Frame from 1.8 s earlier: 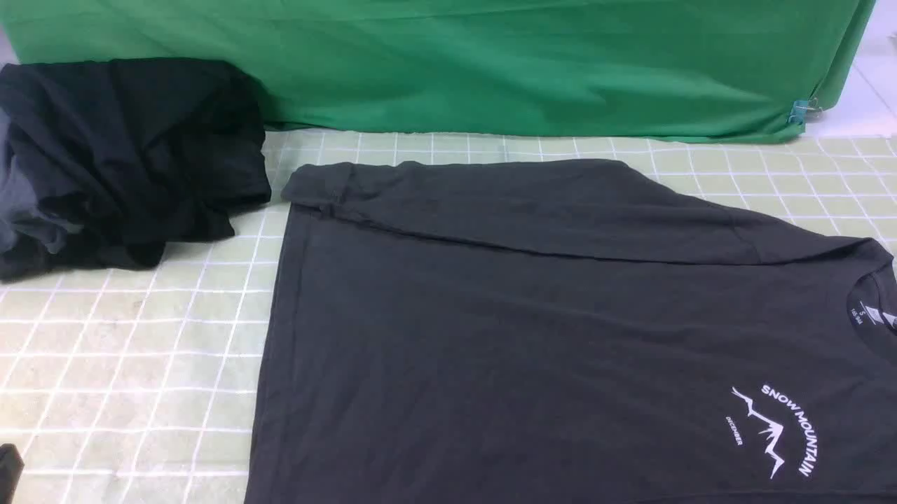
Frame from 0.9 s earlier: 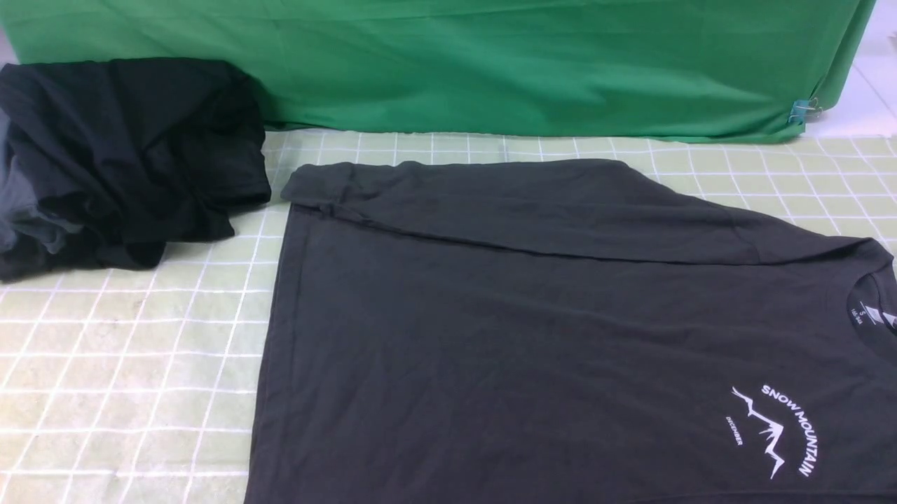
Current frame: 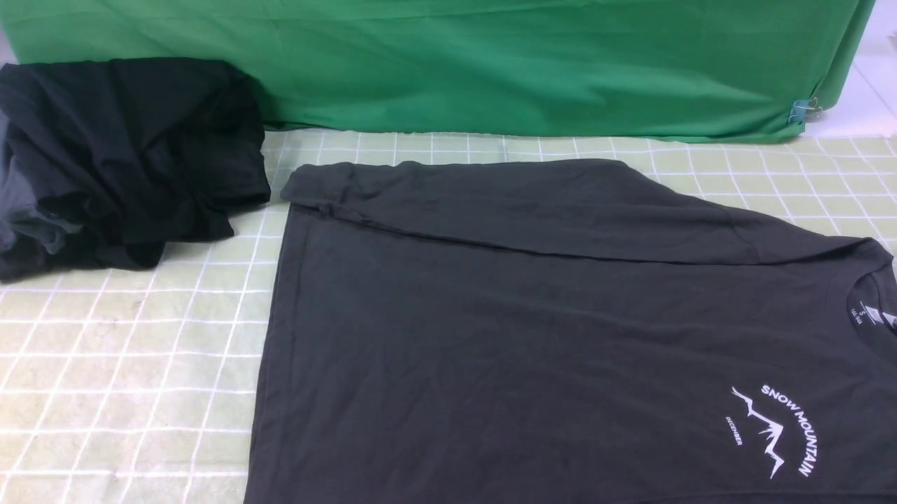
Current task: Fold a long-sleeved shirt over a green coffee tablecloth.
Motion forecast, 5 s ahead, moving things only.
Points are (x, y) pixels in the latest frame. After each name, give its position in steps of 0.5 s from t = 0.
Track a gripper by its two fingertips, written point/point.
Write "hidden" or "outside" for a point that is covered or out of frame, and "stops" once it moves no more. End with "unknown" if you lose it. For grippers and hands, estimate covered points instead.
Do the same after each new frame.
robot's left gripper: outside outside (182, 439)/(182, 439) outside outside outside (322, 421)/(324, 422) (279, 233)/(281, 234) (272, 271)/(273, 271) (274, 278)/(276, 279) (277, 286)/(279, 286)
robot's right gripper: outside outside outside (806, 381)/(807, 380) (779, 370)/(781, 369) (778, 371)/(780, 369) (774, 371)/(778, 369) (767, 366)/(772, 363) (733, 495)/(751, 480) (672, 495)/(697, 471) (686, 501)/(688, 499)

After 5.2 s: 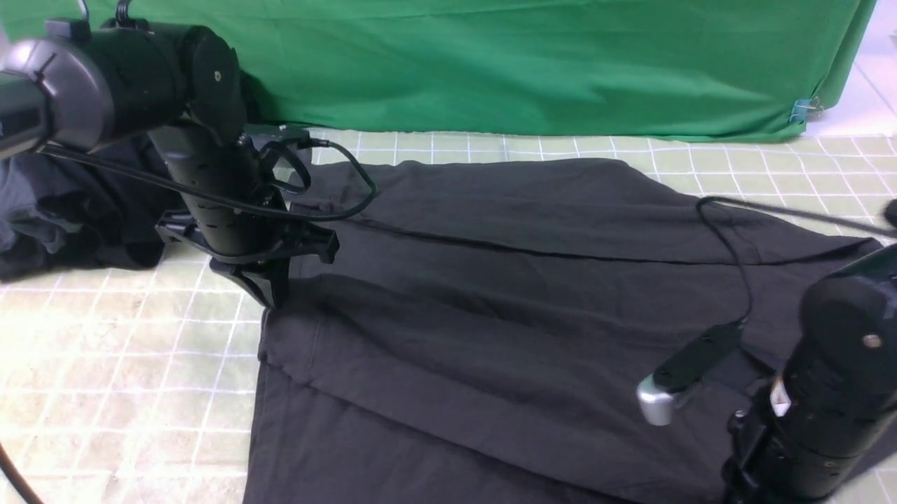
robot's left gripper: (275, 294)/(277, 295) (282, 311)/(283, 311) (284, 306)/(287, 307) (235, 265)/(289, 279) (286, 164)/(333, 171) (289, 188)/(330, 187) (306, 172)/(308, 172) (301, 176)/(304, 176) (265, 230)/(268, 230) (275, 300)/(282, 300) (248, 298)/(297, 300)
robot's right gripper: (707, 503)/(709, 501) outside outside (708, 482)/(744, 453) (690, 409)/(729, 381) (695, 415)/(735, 388) (696, 415)/(735, 389) (717, 385)/(757, 355) (751, 294)/(796, 271) (743, 292)/(788, 270) (738, 285)/(783, 264)

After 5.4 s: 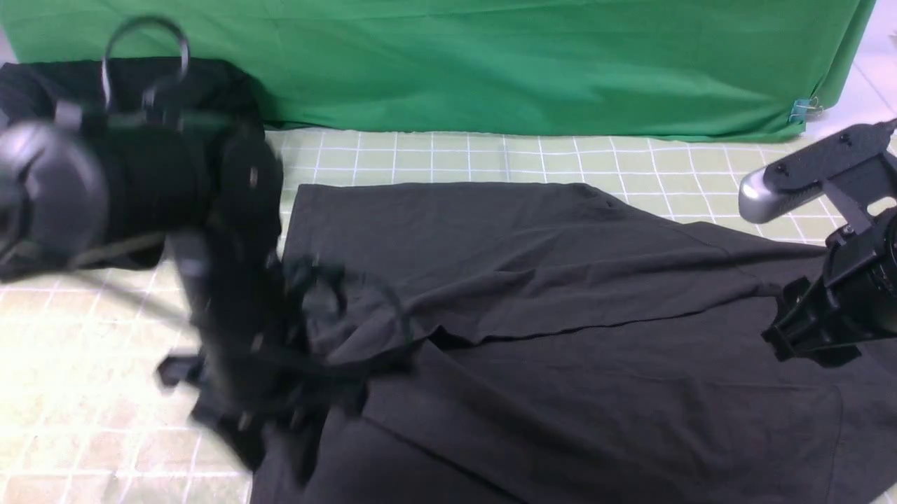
dark grey long-sleeved shirt: (563, 360) (563, 360) (563, 360) (561, 363) (555, 365) (549, 371) (534, 354) (525, 320) (523, 288) (527, 292) (531, 295)
robot's left gripper: (265, 455)/(308, 463) outside outside outside outside outside (162, 440)/(167, 440) (195, 216)/(199, 215) (255, 177)/(258, 177) (256, 174)/(271, 175) (204, 101)/(234, 105)
robot's right gripper: (742, 313)/(787, 292) (733, 318)/(777, 298) (732, 318)/(776, 297) (701, 452)/(729, 423) outside outside (722, 488)/(725, 484) (653, 243)/(656, 241) (606, 186)/(610, 184) (572, 203)/(596, 190) (648, 151)/(670, 141)

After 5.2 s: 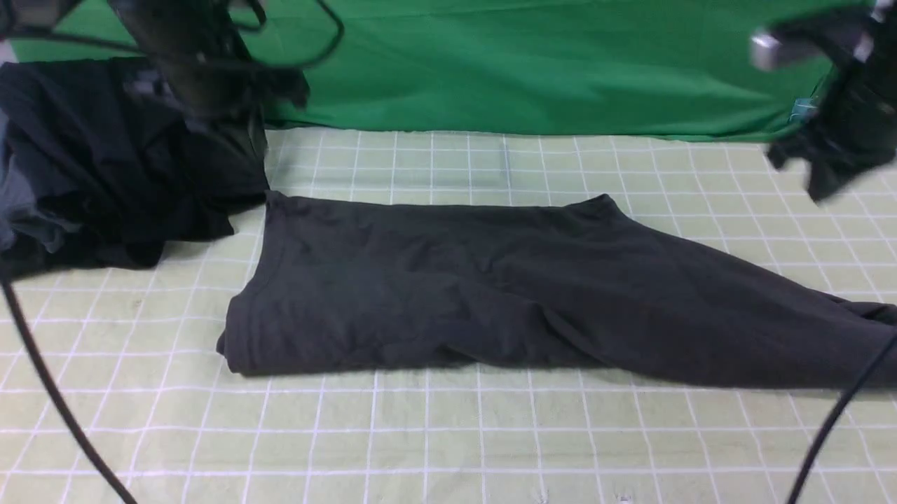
robot's left gripper: (253, 151)/(254, 151) (295, 335)/(295, 335) (294, 335)/(295, 335) (294, 334)/(295, 335) (294, 335)/(295, 335) (295, 335)/(296, 335) (290, 320)/(290, 320) (292, 338)/(292, 338) (294, 361)/(294, 362) (276, 358)/(276, 358) (311, 306)/(312, 306)
robot's right gripper: (771, 169)/(774, 168) (812, 278)/(848, 281) (814, 293)/(816, 293) (828, 278)/(839, 278) (817, 305)/(821, 305) (844, 262)/(845, 262) (858, 246)/outside (889, 306)/outside outside outside outside

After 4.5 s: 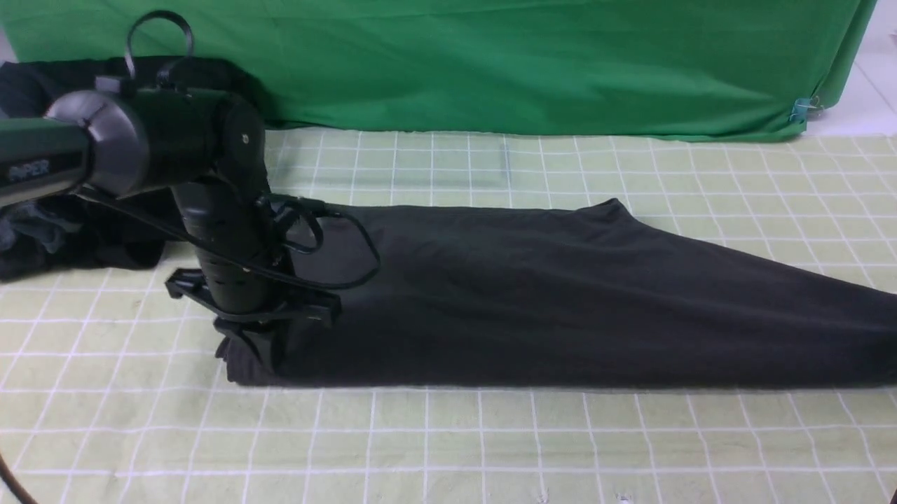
dark grey long-sleeved shirt: (533, 302) (533, 302) (533, 302) (540, 293) (548, 285) (509, 287) (458, 292) (418, 295) stops
robot's left gripper: (276, 358)/(276, 358) (311, 306)/(312, 306) (289, 342)/(290, 343) (261, 294)/(261, 294) (214, 258)/(215, 258) (135, 253)/(135, 253) (142, 252)/(143, 252) (156, 246)/(157, 246) (258, 264)/(286, 265) (261, 289)/(299, 293) (261, 245)/(264, 245)
robot's right gripper: outside outside (861, 324)/outside (880, 322)/(885, 323) (846, 167)/(850, 167) (480, 121)/(483, 121) (254, 243)/(265, 243) (297, 159)/(340, 147) (526, 232)/(527, 231) (521, 223)/(521, 223) (515, 224)/(516, 224)

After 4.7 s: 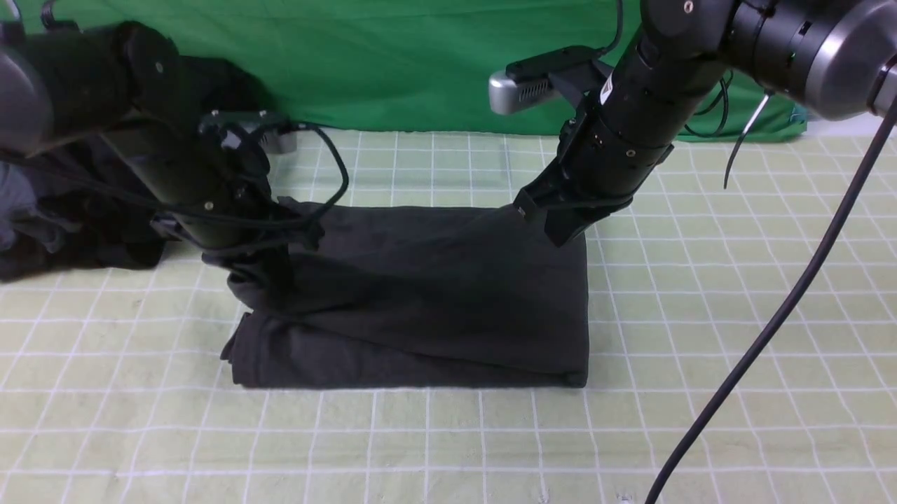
robot's left gripper: (278, 282)/(283, 283) (267, 278)/(270, 278) (252, 277)/(269, 275) (209, 268)/(251, 269) (197, 193)/(228, 192) (337, 240)/(337, 240) (270, 297)/(270, 297) (261, 242)/(262, 242) (276, 329)/(277, 329) (212, 170)/(213, 170) outside
robot's right gripper: (518, 224)/(519, 224) (499, 221)/(500, 221) (472, 229)/(473, 229) (469, 231)/(469, 230) (470, 233)/(470, 233) (475, 237)/(475, 237) (477, 308)/(477, 308) (510, 312)/(510, 312) (490, 339)/(490, 339) (585, 34)/(585, 34) outside

